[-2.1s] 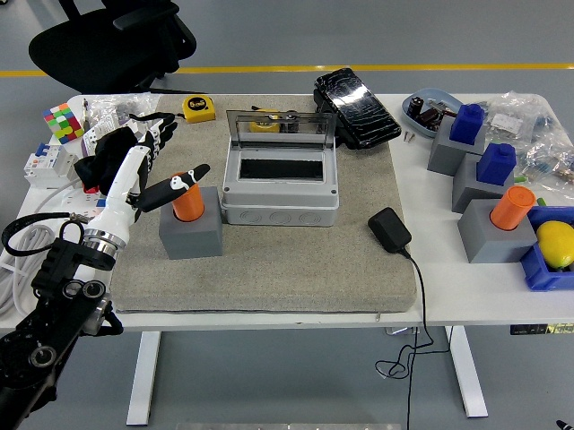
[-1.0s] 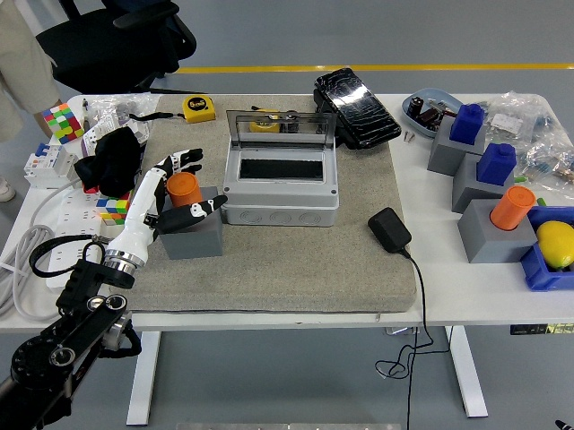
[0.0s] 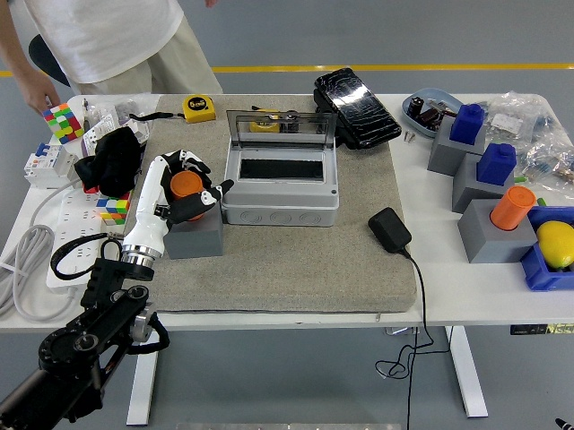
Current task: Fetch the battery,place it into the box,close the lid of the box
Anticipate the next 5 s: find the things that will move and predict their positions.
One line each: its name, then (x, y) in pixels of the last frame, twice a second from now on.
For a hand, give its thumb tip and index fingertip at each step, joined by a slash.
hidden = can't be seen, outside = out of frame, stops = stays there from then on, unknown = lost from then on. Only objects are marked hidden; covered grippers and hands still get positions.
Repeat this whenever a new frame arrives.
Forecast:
orange cylindrical battery: (188, 195) (187, 191) (220, 161) (266, 154) (275, 153) (269, 152) (272, 157) (273, 171) hidden hidden hidden
left robot hand: (232, 182)/(210, 171) (224, 168)/(208, 174) (263, 149)/(243, 154) (308, 160)/(291, 155) (309, 168)/(300, 157) (302, 167)/(296, 150) (305, 174)/(306, 150) (336, 176)/(327, 124) (338, 152)/(323, 98) (327, 139)/(311, 90) (341, 166)/(323, 116)
human hand on the left: (59, 105)/(48, 116) (101, 73)/(96, 80) (145, 55)/(140, 60) (148, 56)/(145, 61) (142, 64)/(139, 71) (140, 62)/(137, 69) (139, 62)/(135, 68) (140, 63)/(137, 69) stops
human hand on the right: (207, 3)/(211, 6) (246, 63)/(254, 78) (264, 108)/(274, 127) (266, 115)/(276, 134) (265, 115)/(274, 133) (263, 115)/(274, 133) (263, 115)/(274, 133) (262, 115)/(274, 133) (263, 115)/(274, 133) (264, 115)/(276, 135) (264, 119)/(277, 136)

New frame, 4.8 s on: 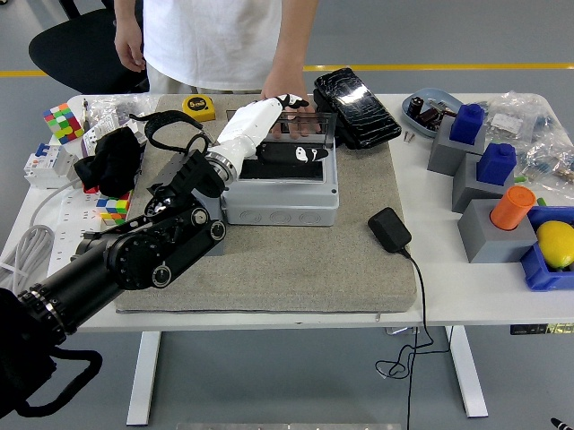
transparent hinged box lid: (281, 129) (282, 142) (282, 155) (282, 162) stops
left robot hand: (327, 153)/(309, 103) (361, 185)/(345, 136) (336, 183)/(318, 137) (260, 155)/(240, 123) (144, 113)/(123, 101) (99, 108)/(77, 100) (88, 110)/(63, 101) (86, 107)/(61, 99) (84, 106)/(59, 97) (90, 106)/(66, 96) (97, 110)/(74, 99)
human hand on the left: (142, 65)/(139, 72) (141, 67)/(138, 73) (141, 58)/(140, 64) (142, 52)/(141, 59) outside outside outside outside outside outside outside
human hand on the right: (264, 116)/(277, 137) (265, 124)/(277, 135) (264, 124)/(276, 133) (215, 101)/(226, 111) (143, 66)/(152, 81) outside outside outside outside outside outside

